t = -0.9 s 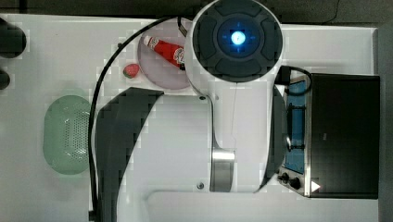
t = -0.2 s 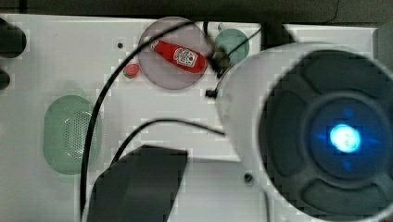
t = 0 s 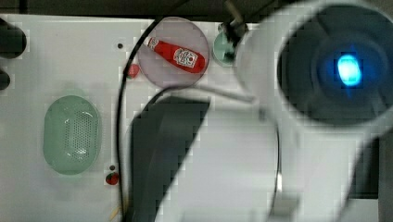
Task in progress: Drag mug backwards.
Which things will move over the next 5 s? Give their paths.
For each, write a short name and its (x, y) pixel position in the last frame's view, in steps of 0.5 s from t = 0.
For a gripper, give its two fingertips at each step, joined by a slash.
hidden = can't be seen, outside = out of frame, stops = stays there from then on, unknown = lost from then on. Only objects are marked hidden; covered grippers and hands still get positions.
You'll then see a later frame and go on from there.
green mug: (231, 45) (231, 45) (231, 45) (231, 45) (231, 48) (231, 65) (231, 83) (230, 103) (228, 124) (227, 138) hidden
gripper: (264, 76)/(237, 35) (247, 62)/(236, 33) (239, 82)/(239, 59) (240, 78)/(241, 55) (236, 74)/(236, 58) (228, 76)/(228, 68) (233, 98)/(233, 90) (231, 127)/(232, 119) (227, 158)/(227, 149) (226, 170)/(226, 160) (225, 171)/(226, 148)

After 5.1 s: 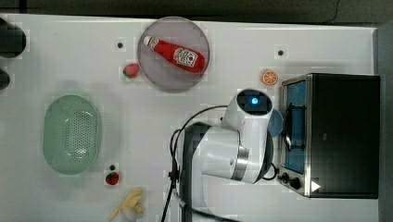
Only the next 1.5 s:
gripper: (223, 169)/(224, 142) (222, 131)/(216, 91) (226, 136)/(201, 89) (239, 129)/(214, 89)

